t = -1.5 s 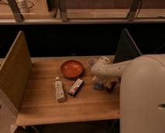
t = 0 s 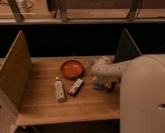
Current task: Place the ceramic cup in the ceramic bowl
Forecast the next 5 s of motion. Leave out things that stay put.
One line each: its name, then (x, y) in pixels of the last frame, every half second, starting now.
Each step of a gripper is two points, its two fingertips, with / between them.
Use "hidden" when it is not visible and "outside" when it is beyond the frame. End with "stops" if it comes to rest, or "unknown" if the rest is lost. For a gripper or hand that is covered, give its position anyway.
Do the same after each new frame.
pale ceramic cup: (93, 66) (93, 66) hidden (93, 66) (93, 66) (93, 66) (93, 66) (93, 66) (93, 66) (94, 63) (93, 49)
robot's right gripper: (94, 82)/(109, 87) (94, 82)/(109, 87) (85, 80)/(101, 84) (89, 71)/(105, 76) (94, 63)/(111, 67) (96, 63)/(112, 67) (95, 61)/(110, 64) (92, 64)/(107, 68) (93, 68)/(100, 70) (98, 64)/(99, 65) (97, 51)/(98, 51)

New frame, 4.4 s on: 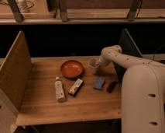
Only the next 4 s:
pale ceramic cup: (94, 66) (95, 50) (83, 48) (73, 54) (72, 61) (73, 65) (75, 66) stops
robot's right gripper: (97, 66)/(99, 67) (99, 53)/(100, 53) (87, 51)/(88, 51) (75, 58)/(76, 58) (74, 65)/(75, 65) (77, 66)/(78, 67) (78, 67)/(80, 67) (75, 67)/(83, 68) (72, 66)/(86, 68)

